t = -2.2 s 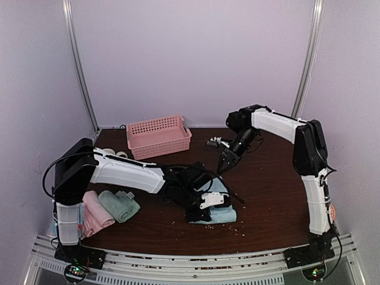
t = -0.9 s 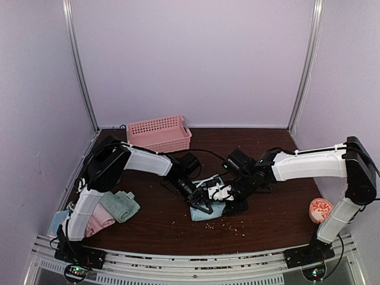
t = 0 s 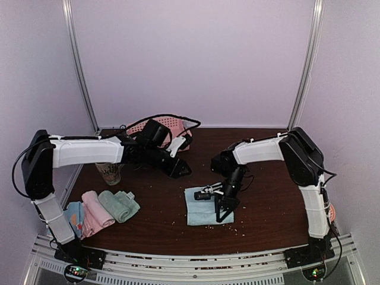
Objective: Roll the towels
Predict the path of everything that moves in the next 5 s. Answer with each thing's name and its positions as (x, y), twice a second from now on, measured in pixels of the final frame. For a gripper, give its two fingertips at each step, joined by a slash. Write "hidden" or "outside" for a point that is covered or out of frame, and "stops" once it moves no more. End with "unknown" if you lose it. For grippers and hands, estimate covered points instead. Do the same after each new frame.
robot's left gripper: (185, 169)/(191, 173) (202, 186)/(204, 195) (208, 211)/(207, 221) (209, 215)/(208, 220) (207, 220)/(207, 222) (209, 214)/(210, 215) (210, 215)/(210, 216) (210, 215)/(211, 216) (207, 212)/(210, 215) (188, 179)/(193, 184) (193, 173)/(199, 186)
robot's right gripper: (220, 221)/(219, 220) (218, 217)/(218, 217) (218, 217)/(218, 217) (218, 217)/(219, 217) (223, 170)/(224, 167) (251, 152)/(248, 143) (233, 224)/(230, 210) (219, 218)/(217, 205) (216, 216)/(215, 213) (212, 219)/(212, 216) (209, 216)/(209, 216)

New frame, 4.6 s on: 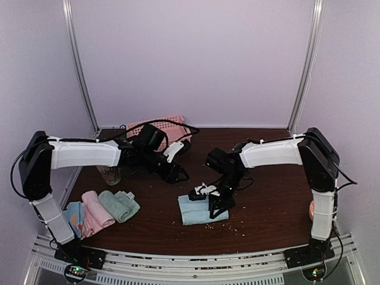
light blue towel: (203, 208) (203, 208) (202, 208) (204, 208) (206, 207) (210, 204) (210, 203) (210, 203) (209, 204) (207, 207) (204, 210)
robot's left gripper: (182, 173)/(189, 179) (202, 189)/(206, 203) (201, 207)/(202, 221) (203, 214)/(203, 220) (206, 214)/(207, 218) (210, 211)/(211, 213) (210, 210)/(211, 211) (210, 210)/(211, 211) (208, 209)/(210, 211) (190, 199)/(195, 205) (167, 185)/(174, 192)
robot's right gripper: (211, 218)/(211, 216) (209, 217)/(209, 216) (210, 217)/(210, 216) (210, 216)/(211, 215) (215, 160)/(215, 155) (230, 142)/(228, 136) (233, 210)/(229, 198) (220, 210)/(218, 197) (218, 210)/(217, 205) (209, 214)/(208, 211) (212, 219)/(211, 217)

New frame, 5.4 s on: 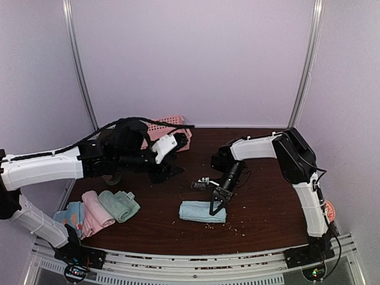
light blue towel: (202, 212) (204, 212) (205, 213) (206, 212) (206, 210) (206, 208) (206, 207) (205, 207) (197, 207) (193, 206) (192, 205)
robot's left gripper: (179, 160)/(185, 172) (196, 208)/(196, 222) (202, 209)/(201, 222) (202, 214)/(202, 220) (203, 212)/(204, 216) (202, 212)/(204, 214) (202, 211)/(204, 214) (202, 211)/(204, 214) (192, 206)/(197, 212) (176, 200)/(187, 211) (163, 194)/(176, 207)
robot's right gripper: (213, 215)/(213, 214) (214, 215)/(214, 215) (215, 216)/(215, 215) (216, 202)/(216, 199) (239, 136)/(238, 128) (233, 192)/(228, 181) (221, 213)/(219, 199) (214, 213)/(211, 201) (207, 210)/(205, 203) (202, 212)/(201, 206) (201, 212)/(200, 206)

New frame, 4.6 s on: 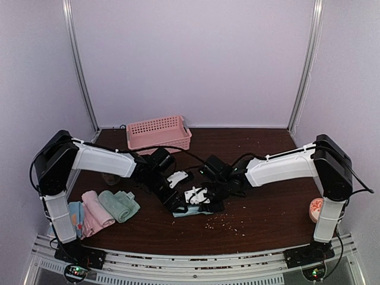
light blue towel: (194, 206) (192, 204) (192, 202) (193, 202) (195, 204) (198, 205) (198, 205) (206, 162) (187, 135) (162, 134) (140, 136)
robot's left gripper: (175, 199)/(187, 211) (156, 181)/(172, 194) (160, 139)/(171, 148) (195, 190)/(197, 207) (199, 204)/(197, 220) (201, 203)/(201, 213) (202, 203)/(202, 207) (208, 159)/(209, 163) (187, 131)/(191, 133) (150, 122)/(153, 121) (136, 130)/(139, 128)
robot's right gripper: (202, 212)/(201, 206) (201, 211)/(200, 205) (201, 208)/(200, 204) (202, 206)/(202, 204) (205, 209)/(205, 209) (207, 209)/(207, 209) (219, 188)/(220, 186) (249, 168)/(250, 165) (251, 177)/(251, 174) (251, 178)/(250, 175) (251, 180)/(250, 178)

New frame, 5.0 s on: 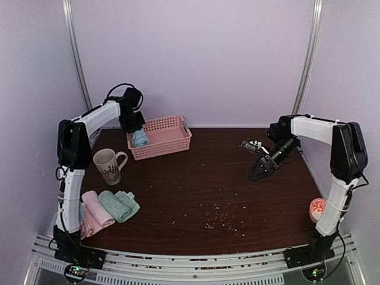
light blue towel: (140, 137) (137, 140) (137, 141) (137, 141) (137, 141) (139, 139) (140, 139) (139, 139) (134, 139) (130, 139) (129, 139)
pink plastic basket: (159, 138) (158, 138) (158, 138) (157, 138) (157, 138) (157, 138) (157, 138) (157, 138) (152, 139) (148, 139) (148, 140)
robot's left gripper: (136, 130)/(139, 129) (135, 138)/(138, 137) (135, 141)/(138, 140) (134, 142)/(140, 140) (134, 142)/(140, 139) (131, 137)/(140, 134) (136, 130)/(144, 128) (154, 135)/(157, 134) (140, 144)/(144, 144) (139, 141)/(144, 140) (139, 95)/(149, 96)
robot's right gripper: (251, 180)/(250, 178) (251, 181)/(250, 179) (251, 183)/(250, 181) (251, 183)/(250, 181) (251, 183)/(250, 181) (251, 183)/(250, 181) (251, 183)/(250, 181) (251, 183)/(250, 181) (250, 183)/(250, 181) (251, 183)/(250, 182) (253, 147)/(254, 142)

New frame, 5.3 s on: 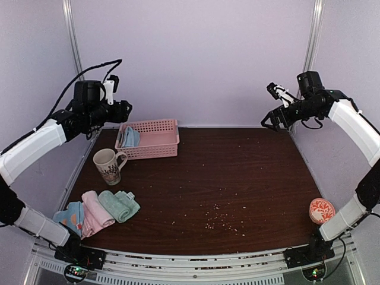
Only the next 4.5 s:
green panda towel: (119, 205) (120, 205) (121, 204) (145, 200) (184, 192) (199, 189) (198, 189) (198, 188) (199, 183) (201, 172)
robot's left gripper: (118, 107)/(132, 108) (113, 184)/(124, 185) (132, 205)/(140, 208) (194, 109)/(194, 109) (178, 176)/(178, 176) (162, 194)/(167, 200) (152, 184)/(159, 186) (152, 192)/(156, 193) (154, 190)/(154, 190) (146, 141)/(146, 141)
robot's right gripper: (262, 124)/(276, 115) (254, 144)/(263, 139) (253, 145)/(261, 141) (253, 146)/(261, 141) (259, 146)/(266, 140) (262, 164)/(267, 157) (248, 164)/(254, 160) (244, 166)/(247, 164) (245, 164)/(246, 164) (259, 116)/(259, 116)

